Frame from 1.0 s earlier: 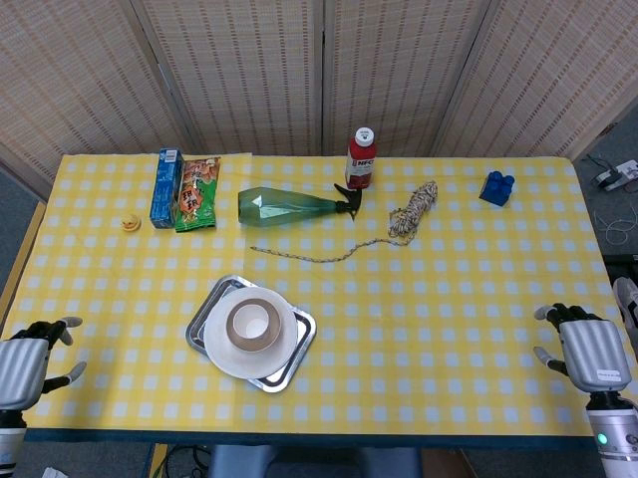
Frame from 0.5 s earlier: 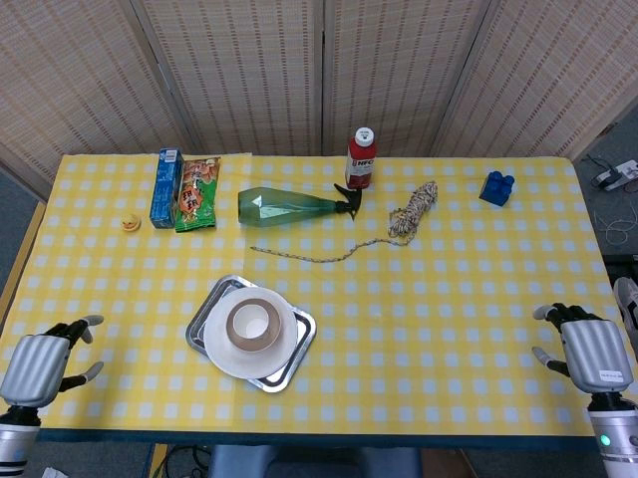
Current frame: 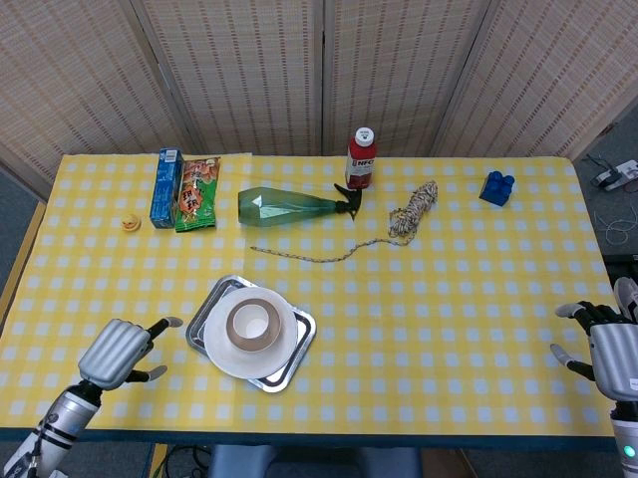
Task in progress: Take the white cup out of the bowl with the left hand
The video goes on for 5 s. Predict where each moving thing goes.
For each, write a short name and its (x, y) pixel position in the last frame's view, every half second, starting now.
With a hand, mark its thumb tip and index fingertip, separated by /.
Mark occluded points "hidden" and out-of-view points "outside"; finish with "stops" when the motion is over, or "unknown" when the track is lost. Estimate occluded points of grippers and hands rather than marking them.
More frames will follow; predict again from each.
white paper cup: (251, 322) (251, 322) (251, 322) (251, 322) (251, 322) (251, 322) (251, 322) (255, 313) (272, 299) (289, 288) (300, 287)
left hand: (165, 367)/(181, 323) (211, 358)/(230, 319) (230, 353)/(247, 319) (240, 349)/(251, 323) (245, 342)/(252, 326) (245, 340)/(249, 328) (245, 337)/(247, 330) (248, 329)/(248, 323) (264, 316)/(264, 310) (280, 305)/(282, 298) (290, 304)/(295, 295)
right hand: (552, 346)/(556, 313) (562, 345)/(569, 312) (569, 345)/(576, 311) stops

